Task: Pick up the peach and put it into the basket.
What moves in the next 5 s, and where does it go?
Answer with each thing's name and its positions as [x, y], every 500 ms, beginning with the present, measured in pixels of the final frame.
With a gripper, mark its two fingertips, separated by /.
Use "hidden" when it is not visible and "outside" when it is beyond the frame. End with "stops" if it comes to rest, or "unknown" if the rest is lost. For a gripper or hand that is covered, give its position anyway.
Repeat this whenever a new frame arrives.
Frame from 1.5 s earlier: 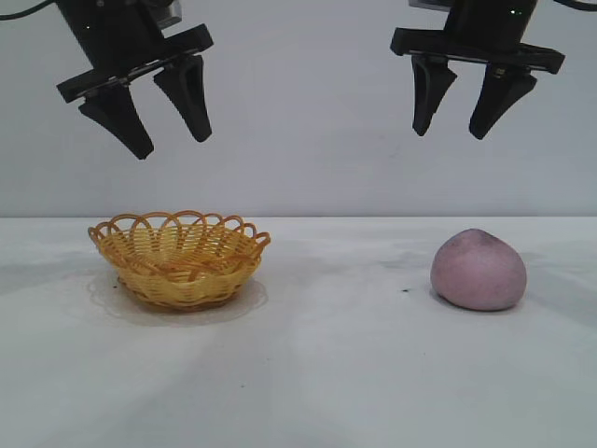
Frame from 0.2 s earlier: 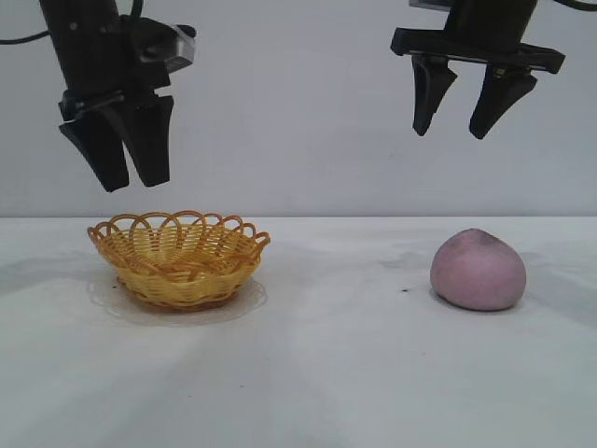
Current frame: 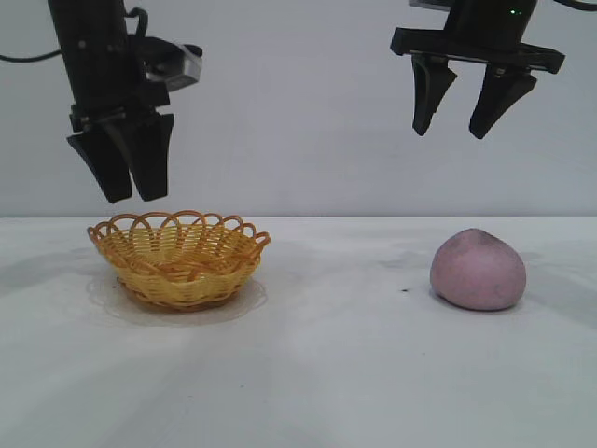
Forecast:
yellow woven basket: [179, 259] [193, 253] [207, 246] [237, 196] [264, 172] [279, 215] [282, 251] [283, 265] stops
left gripper: [120, 200]/[155, 198] [133, 212]/[155, 213] [145, 224]/[156, 227] [156, 177]/[169, 173] [166, 171]/[180, 163] [171, 229]/[188, 216] [176, 263]/[200, 242] [166, 279]/[226, 238] [140, 225]/[206, 194] [60, 189]/[118, 188] [0, 190]/[9, 190]

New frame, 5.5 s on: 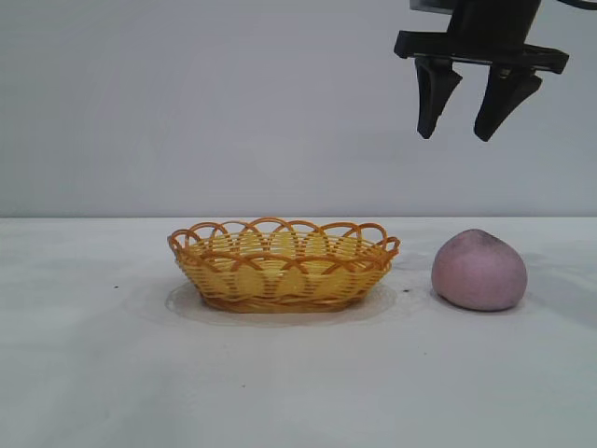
pink peach: [479, 271] [479, 271] [479, 271] [479, 271] [479, 271] [479, 271] [479, 271] [479, 271] [479, 271] [484, 202] [407, 166]
right gripper: [425, 137]/[483, 140] [426, 137]/[483, 140] [426, 138]/[484, 141] [426, 139]/[484, 142] [437, 138]/[495, 139] [468, 134]/[529, 132] [462, 167]/[525, 166] [448, 217]/[510, 215] [457, 258]/[495, 250] [473, 188]/[494, 175] [398, 147]/[422, 137]

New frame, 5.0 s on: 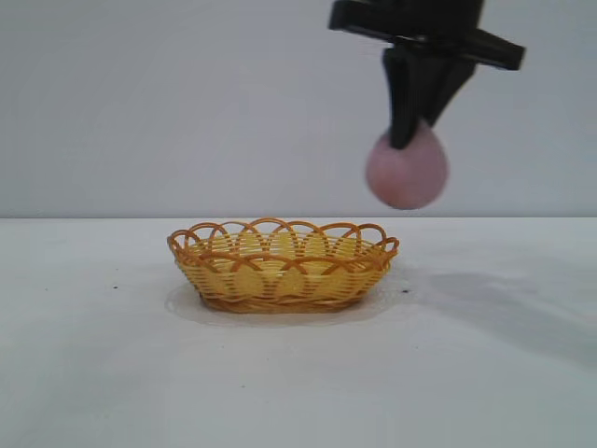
pink peach: [407, 166] [347, 214] [292, 258] [285, 255] stops
right gripper: [398, 147]/[422, 137] [332, 184]/[365, 181] [271, 216]/[315, 220] [283, 186]/[342, 188] [447, 155]/[502, 156] [534, 133]/[592, 135] [555, 12]/[595, 14] outside outside outside outside

